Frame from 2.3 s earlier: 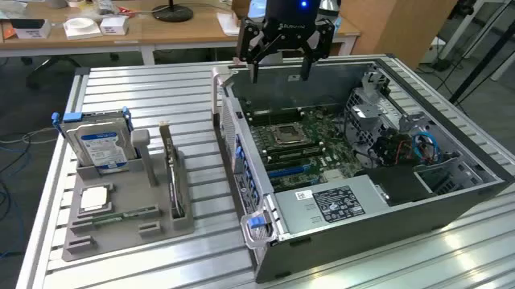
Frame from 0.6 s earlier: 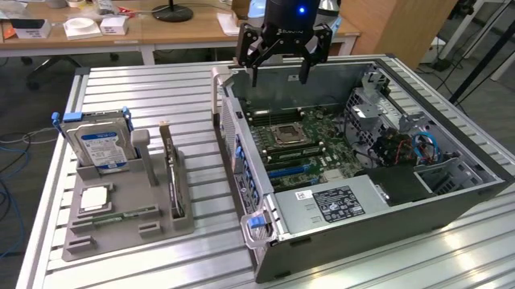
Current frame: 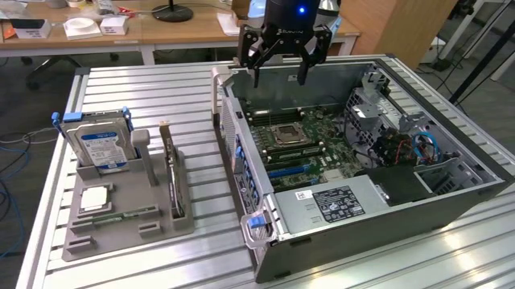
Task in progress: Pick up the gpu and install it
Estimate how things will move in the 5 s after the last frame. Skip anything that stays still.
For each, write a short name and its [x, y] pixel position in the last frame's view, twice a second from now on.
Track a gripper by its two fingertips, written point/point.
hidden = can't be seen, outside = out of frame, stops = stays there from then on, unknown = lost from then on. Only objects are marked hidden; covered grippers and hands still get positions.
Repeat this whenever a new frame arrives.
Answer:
gripper: [299, 82]/[255, 85] [295, 85]/[259, 87] [290, 87]/[263, 88] [286, 88]/[268, 89] [281, 89]/[272, 89] [278, 89]/[275, 89] [278, 89]/[275, 89] [278, 89]/[275, 89] [278, 89]/[275, 89] [273, 89]/[271, 90] [266, 90]/[263, 90]

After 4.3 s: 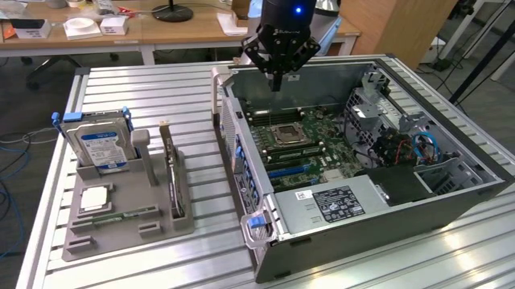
gripper: [276, 89]/[274, 89] [268, 90]/[266, 90] [262, 91]/[260, 91] [257, 91]/[255, 91] [255, 91]/[253, 92] [254, 92]/[252, 92] [249, 92]/[246, 92] [245, 93]/[243, 93] [242, 93]/[240, 93] [240, 93]/[237, 94] [237, 94]/[235, 94]

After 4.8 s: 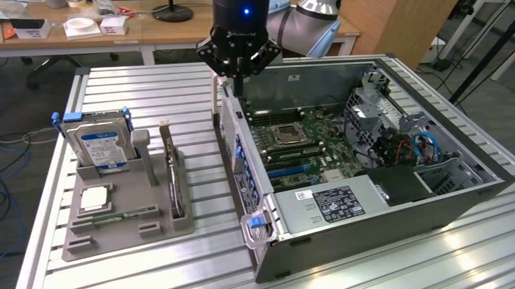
gripper: [238, 94]/[236, 94] [236, 94]/[234, 94] [234, 94]/[232, 94] [233, 95]/[230, 95] [231, 95]/[229, 95] [229, 95]/[227, 95] [228, 95]/[225, 96] [226, 96]/[224, 96] [224, 96]/[222, 96] stops

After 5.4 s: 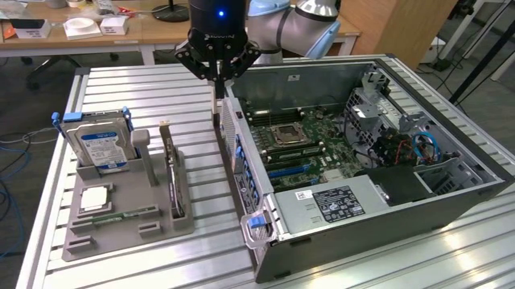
gripper: [220, 97]/[218, 97] [220, 97]/[217, 97] [218, 97]/[216, 97] [212, 98]/[210, 98] [203, 99]/[201, 99] [191, 102]/[189, 102] [179, 105]/[176, 105] [170, 108]/[167, 108] [162, 111]/[159, 111] stops

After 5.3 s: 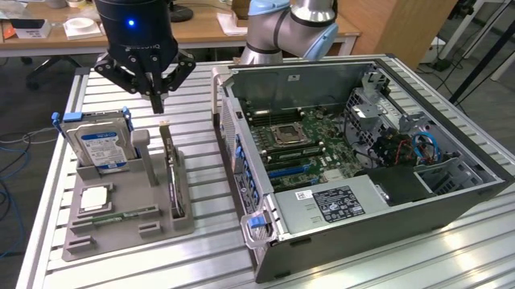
gripper: [159, 111]/[159, 111] [161, 111]/[157, 111] [166, 111]/[153, 112] [168, 110]/[150, 112] [168, 110]/[150, 112] [168, 111]/[150, 112] [168, 112]/[151, 113] [168, 113]/[151, 114] [168, 114]/[151, 115] stops

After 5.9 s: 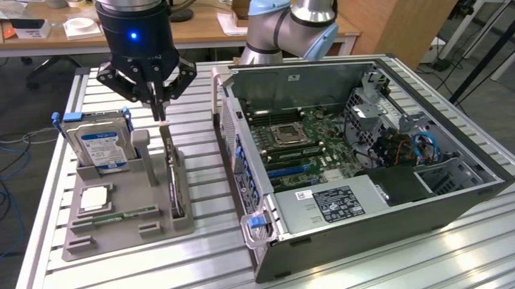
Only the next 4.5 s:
gripper: [165, 118]/[156, 119] [162, 118]/[158, 119] [163, 118]/[158, 119] [168, 118]/[152, 119] [172, 117]/[148, 119] [173, 119]/[148, 121] [173, 122]/[149, 124] [173, 125]/[149, 127] stops

